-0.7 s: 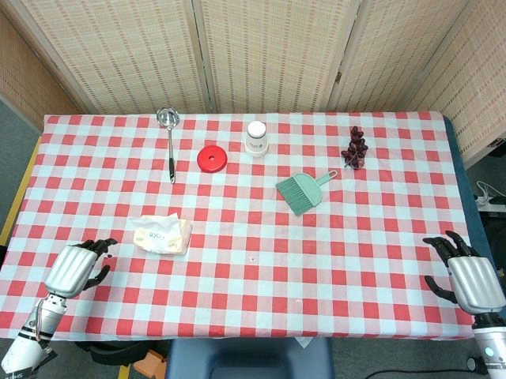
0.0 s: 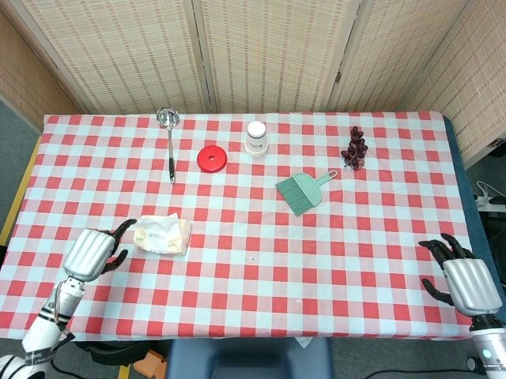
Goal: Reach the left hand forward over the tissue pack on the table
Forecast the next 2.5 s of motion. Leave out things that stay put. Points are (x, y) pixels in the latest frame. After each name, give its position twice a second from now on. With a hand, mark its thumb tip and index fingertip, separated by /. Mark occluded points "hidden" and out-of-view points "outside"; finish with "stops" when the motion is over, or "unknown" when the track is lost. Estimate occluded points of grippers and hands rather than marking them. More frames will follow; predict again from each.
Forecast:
white tissue sheet: (161, 228) (161, 228) (161, 225) (166, 215) (182, 197) (197, 186)
left hand: (126, 251)/(136, 220) (157, 234)/(169, 208) (160, 221)/(166, 203) (165, 201)/(168, 190) (188, 178)/(192, 169) (205, 169)/(210, 161)
right hand: (424, 280)/(419, 243) (422, 281)/(417, 245) (420, 282)/(414, 246) (417, 285)/(409, 248) (414, 288)/(404, 252) (413, 289)/(402, 253)

